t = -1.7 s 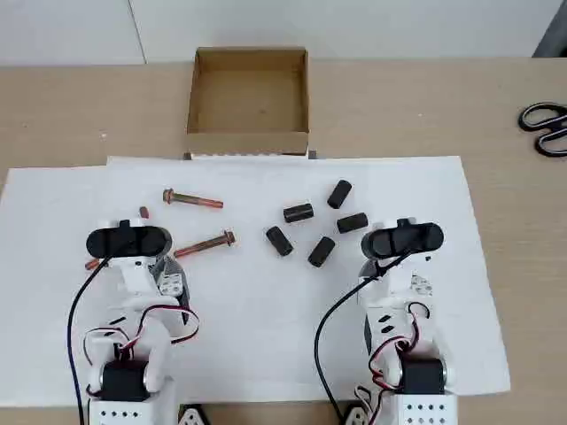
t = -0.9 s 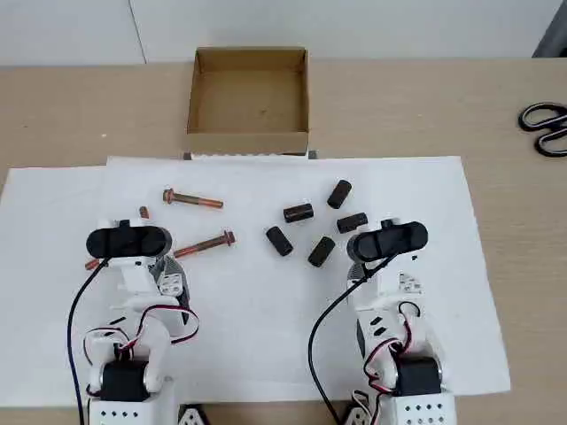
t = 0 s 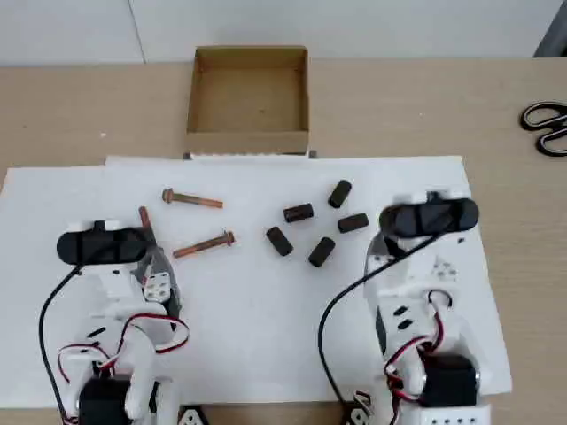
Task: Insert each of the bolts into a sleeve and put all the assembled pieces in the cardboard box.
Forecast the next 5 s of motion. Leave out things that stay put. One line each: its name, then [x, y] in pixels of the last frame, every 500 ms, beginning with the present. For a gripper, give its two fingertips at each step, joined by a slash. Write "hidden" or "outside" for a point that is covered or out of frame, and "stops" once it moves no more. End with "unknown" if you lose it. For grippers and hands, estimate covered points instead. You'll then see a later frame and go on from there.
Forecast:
black sleeve: [339, 194] [339, 194] [339, 194] [339, 194] [339, 194] [339, 194] [338, 193] [338, 193] [357, 174] [395, 197] [410, 225]
left gripper: [148, 244]/[156, 244] [152, 218]/[160, 218] [155, 202]/[163, 203] [150, 225]/[158, 226] [137, 225]/[145, 225] [130, 227]/[138, 226] [130, 228]/[138, 228] [131, 230]/[139, 229] [140, 211]/[149, 212] [162, 203]/[175, 217] [185, 217]/[199, 238]
right gripper: [384, 229]/[394, 228] [378, 190]/[390, 190] [366, 165]/[381, 166] [335, 188]/[358, 191] [329, 186]/[356, 192] [327, 185]/[354, 193] [328, 186]/[351, 194] [329, 188]/[348, 195] [349, 170]/[366, 177] [386, 192]/[404, 195] [402, 220]/[420, 221]

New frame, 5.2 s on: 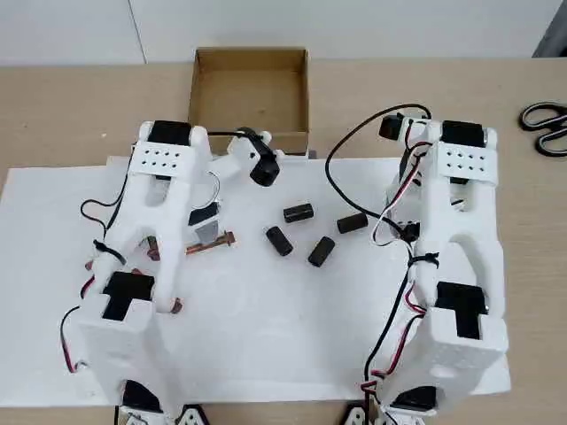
black sleeve: [412, 230] [412, 230] [412, 230] [412, 228] hidden [371, 231] [320, 248] hidden hidden hidden hidden
copper-coloured bolt: [205, 244] [205, 244] [205, 244] [206, 237] [213, 211] [211, 205] [204, 211] [208, 223] [210, 222] [211, 219] [217, 224]
left gripper: [195, 223]/[208, 245] [202, 230]/[214, 251] [208, 234]/[219, 252] [213, 230]/[219, 240] [219, 204]/[226, 214] [211, 198]/[223, 202] [198, 203]/[215, 202] [192, 210]/[209, 204] [191, 209]/[207, 201] [191, 205]/[206, 197] [200, 212]/[215, 202]
right gripper: [403, 226]/[423, 227] [403, 226]/[423, 227] [403, 226]/[423, 227] [398, 219]/[418, 219] [377, 203]/[396, 203] [364, 232]/[384, 228] [311, 254]/[330, 246] [267, 268]/[285, 254] [252, 268]/[269, 253] [244, 265]/[259, 250] [242, 264]/[257, 248]

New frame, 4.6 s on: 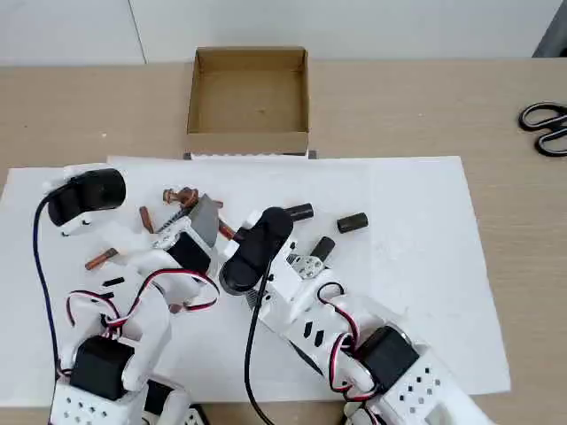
copper-coloured bolt: [211, 218] [219, 225] [227, 233] [232, 252] [254, 249] [256, 247] hidden hidden hidden [265, 90] hidden
left gripper: [191, 205]/[206, 196] [202, 213]/[218, 204] [214, 222]/[229, 212] [218, 243]/[233, 236] [219, 252]/[248, 285] [206, 244]/[241, 264] [166, 237]/[176, 237] [149, 247]/[158, 246] [150, 254]/[159, 254] stops
right gripper: [242, 265]/[257, 249] [242, 263]/[257, 247] [242, 262]/[257, 246] [233, 264]/[248, 248] [249, 258]/[264, 242] [251, 255]/[266, 239] [268, 241]/[283, 227] [279, 148]/[296, 138] [261, 104]/[275, 93] [256, 94]/[273, 78] [256, 95]/[281, 76]

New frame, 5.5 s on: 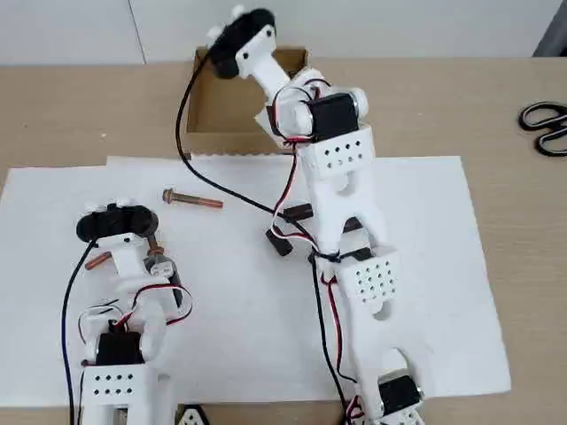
left gripper: [151, 256]/[159, 255] [151, 256]/[159, 255] [151, 256]/[159, 255] [151, 256]/[159, 255] [151, 256]/[159, 255] [151, 256]/[159, 255] [151, 256]/[159, 255] [151, 256]/[159, 255] [151, 256]/[159, 255] [152, 253]/[160, 252] [124, 242]/[135, 251]
right gripper: [264, 99]/[289, 85] [275, 117]/[302, 110] [283, 180]/[311, 177] [288, 202]/[317, 199] [293, 225]/[323, 221] [295, 231]/[325, 228] [297, 235]/[327, 235] [301, 247]/[330, 250] [316, 243]/[335, 250] [324, 205]/[344, 209] [371, 242]/[391, 248]

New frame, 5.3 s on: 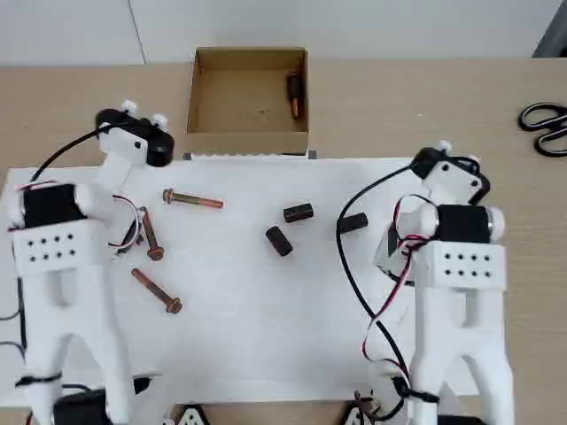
left gripper: [108, 235]/[120, 251] [106, 236]/[119, 254] [104, 237]/[118, 256] [107, 238]/[121, 260] [112, 238]/[124, 260] [112, 237]/[121, 251] [110, 233]/[117, 243] [106, 228]/[113, 237] [114, 234]/[123, 250] stops
right gripper: [400, 264]/[419, 272] [406, 265]/[426, 274] [413, 267]/[432, 277] stops

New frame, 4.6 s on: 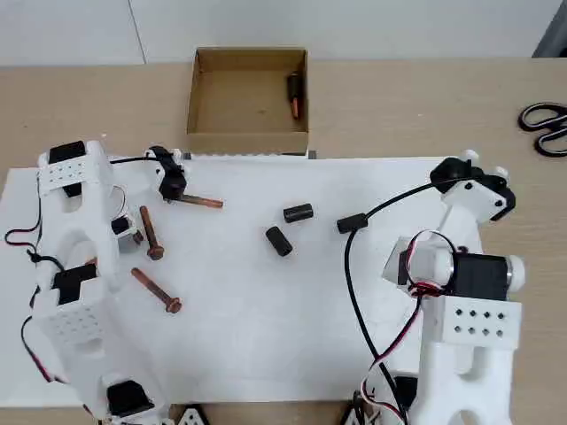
black sleeve: hidden hidden hidden [379, 252] [365, 248] hidden hidden hidden hidden hidden hidden
copper-coloured bolt: [114, 250] [112, 247] [119, 199] [145, 178] [184, 201] [196, 226] [214, 243] [233, 259] [246, 278] [248, 287] [259, 286]
left gripper: [118, 239]/[126, 252] [119, 238]/[125, 249] [120, 189]/[129, 200] [141, 170]/[154, 174] [170, 192]/[188, 187] [175, 212]/[191, 204] [195, 227]/[213, 221] [215, 242]/[234, 238] [230, 261]/[251, 259] [231, 271]/[253, 269] [238, 270]/[261, 293]
right gripper: [415, 267]/[435, 278] [415, 267]/[435, 278] [391, 264]/[414, 265] [366, 257]/[391, 252] [328, 257]/[350, 247] [280, 270]/[297, 256] [269, 273]/[285, 259] [259, 276]/[274, 262] [250, 281]/[265, 266] [248, 285]/[263, 269] [255, 281]/[270, 264]

